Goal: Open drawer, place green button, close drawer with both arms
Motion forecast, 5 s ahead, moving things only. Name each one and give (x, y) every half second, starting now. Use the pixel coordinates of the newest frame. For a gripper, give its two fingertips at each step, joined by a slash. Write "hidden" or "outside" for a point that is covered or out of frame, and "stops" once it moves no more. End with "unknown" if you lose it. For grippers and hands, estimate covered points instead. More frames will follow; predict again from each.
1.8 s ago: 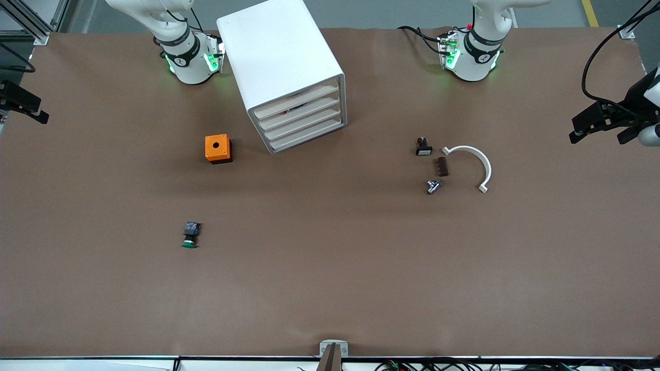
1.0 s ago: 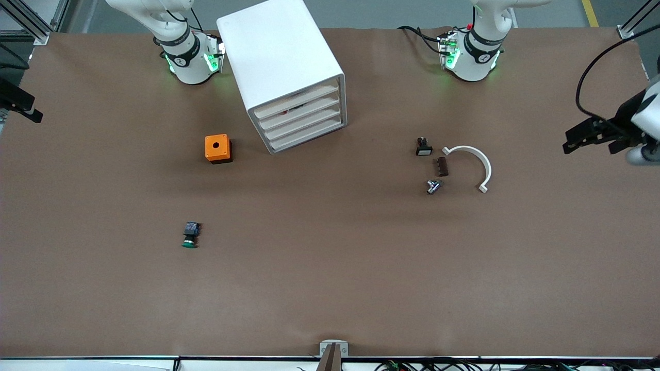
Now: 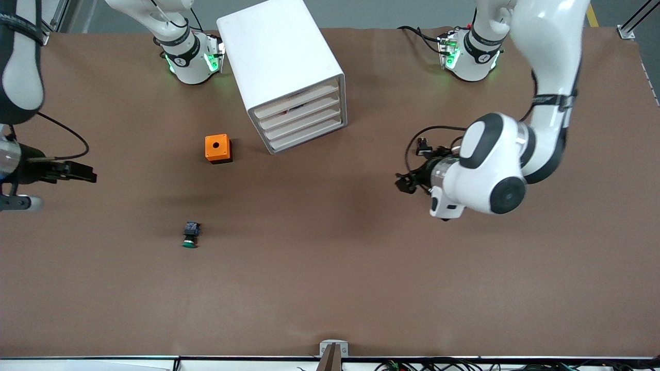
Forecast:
green push button: (191, 235) (191, 235) (191, 235) (191, 235) (191, 235) (191, 235) (193, 231) (207, 217) (259, 187) (284, 164) (305, 154)
white drawer: (293, 101) (293, 101) (293, 101) (293, 101) (293, 101) (293, 101) (296, 106) (302, 120) (307, 131) (310, 135) (310, 137)
robot's left gripper: (398, 175)/(422, 155) (345, 163)/(356, 138) (325, 149)/(330, 127) (319, 135)/(321, 121) (316, 122)/(317, 112) (315, 111)/(315, 108) (318, 116)/(318, 115) (327, 132)/(327, 131) (333, 143)/(333, 141) (339, 150)/(339, 145) (346, 167)/(351, 148)
robot's right gripper: (58, 180)/(95, 179) (121, 209)/(152, 210) (154, 226)/(182, 228) (165, 234)/(193, 236) (177, 230)/(203, 233) (183, 229)/(200, 231) (188, 226)/(200, 228) (206, 207)/(217, 212) (260, 176)/(270, 184) (288, 155)/(296, 164) (308, 145)/(315, 155)

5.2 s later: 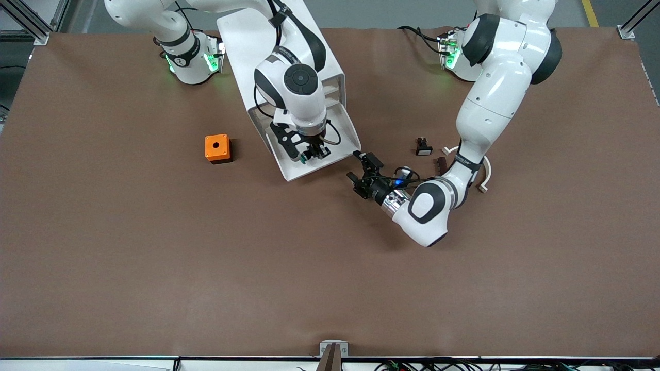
white drawer: (310, 137) (310, 137) (310, 137) (310, 137) (310, 137) (310, 137) (310, 137) (305, 126) (297, 110) (293, 101) (293, 101)
robot's left gripper: (348, 172)/(354, 152) (357, 182)/(371, 159) (364, 207)/(380, 184) (358, 217)/(377, 196) (349, 213)/(372, 197) (331, 200)/(356, 187) (314, 182)/(340, 172) (303, 165)/(328, 156) (290, 146)/(314, 135) (288, 140)/(310, 128) (297, 164)/(319, 149)
robot's right gripper: (314, 145)/(321, 155) (321, 146)/(327, 155) (316, 137)/(329, 156) (293, 145)/(313, 166) (220, 158)/(250, 171) (126, 153)/(163, 156) (67, 153)/(104, 155) (53, 154)/(91, 154) (39, 153)/(78, 154) (16, 154)/(58, 155) (20, 147)/(60, 149)

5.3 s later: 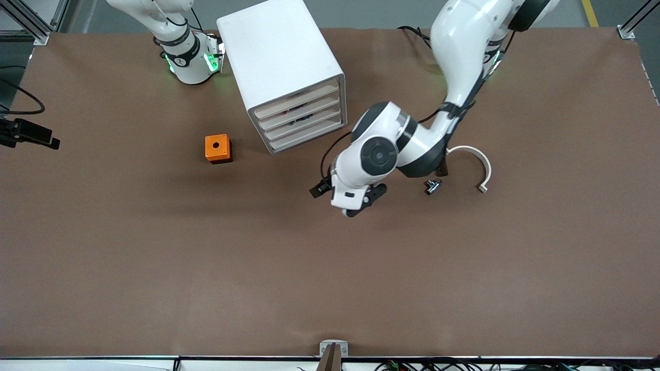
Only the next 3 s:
robot's left gripper: (316, 188)/(340, 171) (392, 181)/(422, 164) (484, 159)/(520, 151) (526, 144)/(563, 144) (545, 147)/(584, 147) (562, 140)/(606, 140) (562, 136)/(605, 136)
robot's right gripper: (18, 144)/(58, 145) (19, 126)/(59, 127) (18, 119)/(58, 120) (20, 118)/(61, 118) (15, 116)/(57, 117) stops

